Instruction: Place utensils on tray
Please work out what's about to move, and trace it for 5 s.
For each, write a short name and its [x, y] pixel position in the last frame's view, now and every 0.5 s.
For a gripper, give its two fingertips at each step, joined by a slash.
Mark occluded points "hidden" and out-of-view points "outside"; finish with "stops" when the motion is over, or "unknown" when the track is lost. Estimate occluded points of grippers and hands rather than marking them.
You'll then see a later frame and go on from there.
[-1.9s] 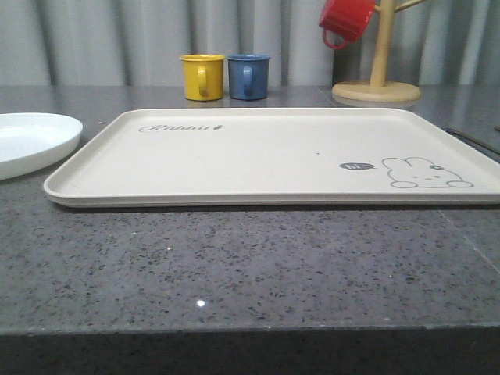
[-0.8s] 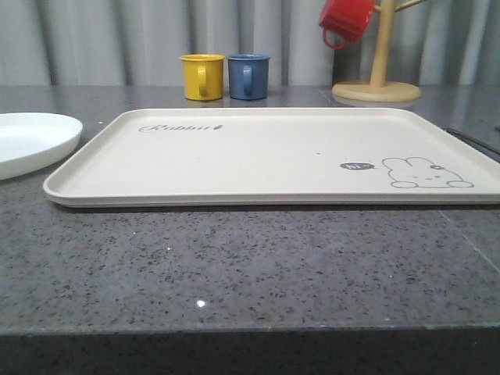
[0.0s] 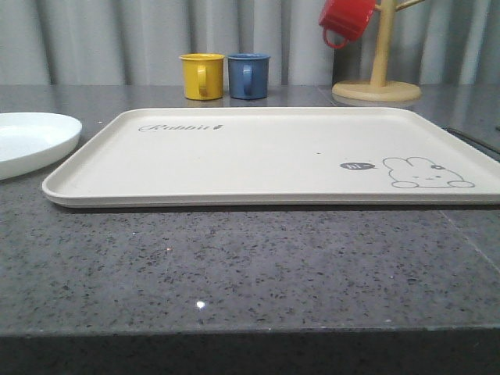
white plate: [0, 145] [0, 145] [0, 145] [0, 145] [0, 145] [0, 145] [0, 145] [13, 89] [141, 75] [181, 126] [182, 146]
robot's left gripper: outside outside outside outside outside outside/[6, 153] outside [31, 99]/[32, 100] [202, 33]/[203, 34] [223, 142]/[224, 143] [228, 106]/[251, 125]

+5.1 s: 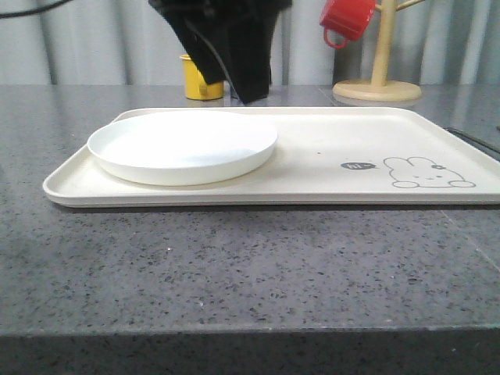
robot's left gripper: [228, 70]/[251, 85] outside outside outside outside stops
robot's right gripper: outside outside outside outside outside outside outside outside outside [495, 153]/outside outside

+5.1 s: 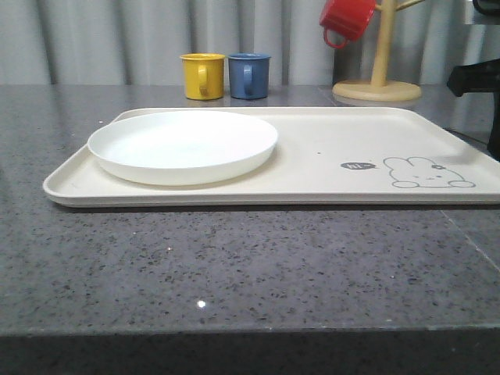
metal fork: [493, 148] [498, 94] [431, 77] [334, 133] [307, 153] stops
robot's right gripper: outside outside [398, 65]/[405, 64] [324, 129]/[330, 130] [303, 142]/[309, 142] [293, 141]/[316, 144] [343, 94]/[376, 95] outside outside outside outside

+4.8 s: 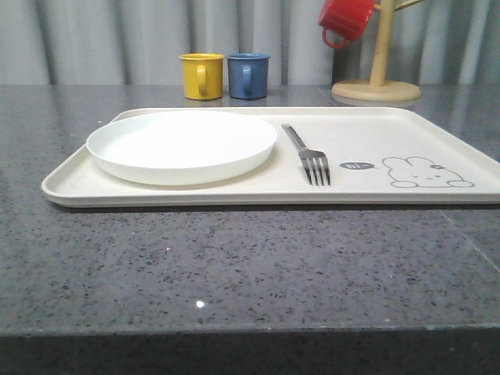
pair of metal chopsticks: hidden hidden [418, 95] [381, 136] [370, 152] stops
robot's right gripper: outside outside [403, 92]/[418, 92] [371, 133]/[385, 134] [367, 149]/[381, 149] [364, 125]/[403, 126] outside outside outside outside outside

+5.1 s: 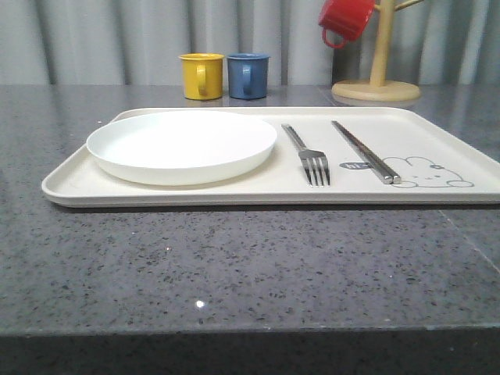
metal spoon: hidden [483, 91] [457, 123] [445, 145] [445, 149] [445, 153] stops
robot's right gripper: outside [463, 78]/[471, 79] [442, 119]/[450, 120] [427, 139]/[436, 141] [421, 108]/[450, 114] outside outside outside outside outside outside

